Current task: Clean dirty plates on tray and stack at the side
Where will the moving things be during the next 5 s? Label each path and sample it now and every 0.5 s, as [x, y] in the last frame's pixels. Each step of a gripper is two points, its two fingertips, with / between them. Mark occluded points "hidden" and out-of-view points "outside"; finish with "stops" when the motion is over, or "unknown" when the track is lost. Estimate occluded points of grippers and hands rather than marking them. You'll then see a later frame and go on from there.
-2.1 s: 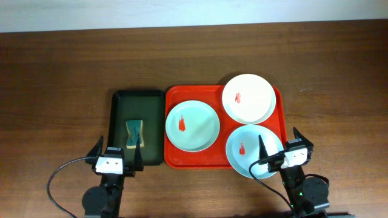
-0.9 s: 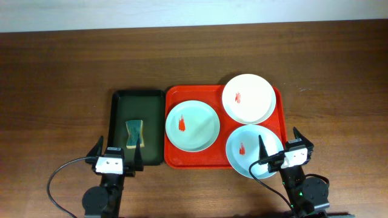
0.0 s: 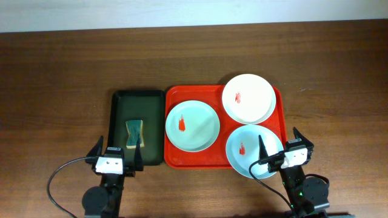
robot's left gripper: [103, 137]/[137, 139] [103, 137]/[137, 139] [104, 136]/[138, 139] [119, 137]/[151, 147] [98, 133]/[137, 144] [101, 111]/[138, 116] [121, 128]/[121, 128] [119, 125]/[126, 124] stops
robot's right gripper: [261, 136]/[293, 129] [261, 136]/[293, 129] [261, 137]/[292, 129] [260, 138]/[291, 131] [279, 142]/[314, 135] [268, 116]/[304, 111] [257, 122]/[272, 124] [245, 116]/[260, 119] [227, 114]/[244, 116] [217, 120]/[226, 122] [216, 125]/[219, 126]

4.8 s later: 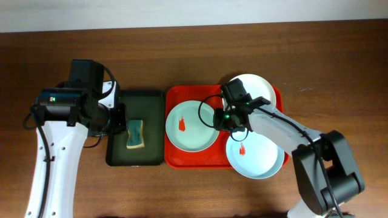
green and yellow sponge: [135, 134] [135, 134] [135, 134] [135, 134] [135, 134] [135, 134] [135, 134] [136, 135] [138, 129] [140, 126] [141, 125]
robot's left gripper: [117, 126]/[124, 125] [117, 126]/[124, 125] [126, 131]/[134, 129] [135, 135]/[140, 134] [136, 133]/[142, 132] [133, 134]/[141, 134] [131, 133]/[139, 132] [137, 135]/[137, 135] [134, 124]/[134, 124] [142, 124]/[142, 124] [142, 123]/[142, 123]

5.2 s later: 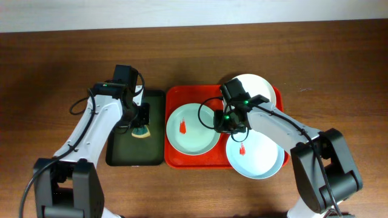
green and yellow sponge: [141, 125] [147, 117] [177, 121] [179, 125] [187, 114] [167, 121] [147, 129] [147, 134] [147, 134] [146, 127] [151, 120]
robot's left gripper: [142, 123]/[142, 123] [148, 116]/[148, 116] [178, 119]/[178, 119] [182, 125]/[182, 125] [189, 114]/[189, 114] [184, 119]/[184, 119] [147, 127]/[147, 127] [142, 122]/[152, 121] [144, 133]/[149, 133] [147, 136]/[147, 136] [146, 117]/[146, 117]

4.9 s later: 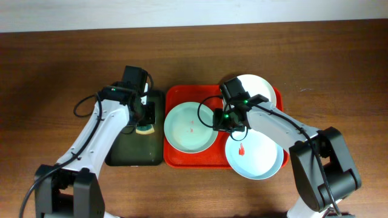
green and yellow sponge: [145, 122] [175, 115] [185, 121] [187, 124] [184, 113] [194, 117] [183, 122] [155, 121] [147, 122] [153, 126] [155, 126]
robot's left gripper: [145, 119]/[145, 119] [173, 111]/[173, 111] [185, 119]/[185, 119] [199, 126]/[199, 126] [186, 113]/[186, 113] [197, 119]/[197, 119] [186, 122]/[186, 122] [147, 108]/[147, 108] [146, 121]/[146, 121] [159, 125]/[159, 125] [136, 113]/[140, 113]
robot's right gripper: [217, 126]/[217, 126] [215, 125]/[216, 125] [219, 125]/[219, 125] [221, 124]/[221, 124] [221, 124]/[221, 124] [221, 124]/[221, 124] [222, 124]/[222, 124] [221, 124]/[222, 125] [220, 125]/[223, 125] [220, 125]/[222, 125] [216, 124]/[226, 125]

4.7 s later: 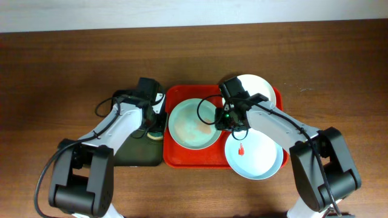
pale green plate: [195, 124] [194, 124] [194, 124] [193, 124] [192, 118] [174, 114] [146, 121] [138, 116] [140, 119] [142, 122] [165, 115]
green and yellow sponge: [156, 128] [154, 125] [153, 123] [152, 121] [152, 121] [152, 121] hidden hidden hidden hidden hidden
robot's left gripper: [159, 126]/[159, 126] [127, 118]/[131, 118] [96, 113]/[116, 104] [80, 113]/[111, 100] stops
robot's right gripper: [217, 124]/[226, 125] [216, 124]/[226, 125] [217, 124]/[225, 125] [215, 126]/[221, 127] [222, 122]/[222, 122] [199, 113]/[199, 113] [171, 111]/[171, 111] [153, 105]/[153, 105] [156, 103]/[156, 103] [156, 103]/[156, 103] [172, 112]/[172, 112]

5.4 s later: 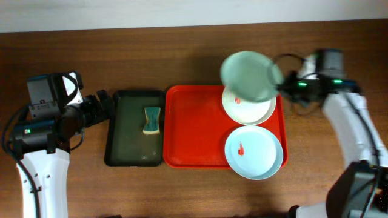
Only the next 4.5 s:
pale green plate: [252, 77] [318, 105] [313, 110] stops
light blue plate: [254, 152] [254, 152] [254, 152] [254, 152] [251, 152] [235, 147] [212, 139] [207, 136] [210, 134] [206, 130]
robot's right gripper: [278, 89]/[278, 89] [342, 121]/[342, 121] [317, 123]/[331, 137] [270, 153]/[292, 160] [268, 160]/[281, 164] [272, 160]/[277, 161] [236, 140]/[236, 140] [229, 139]/[238, 142] [235, 132]/[235, 132] [231, 136]/[231, 136]

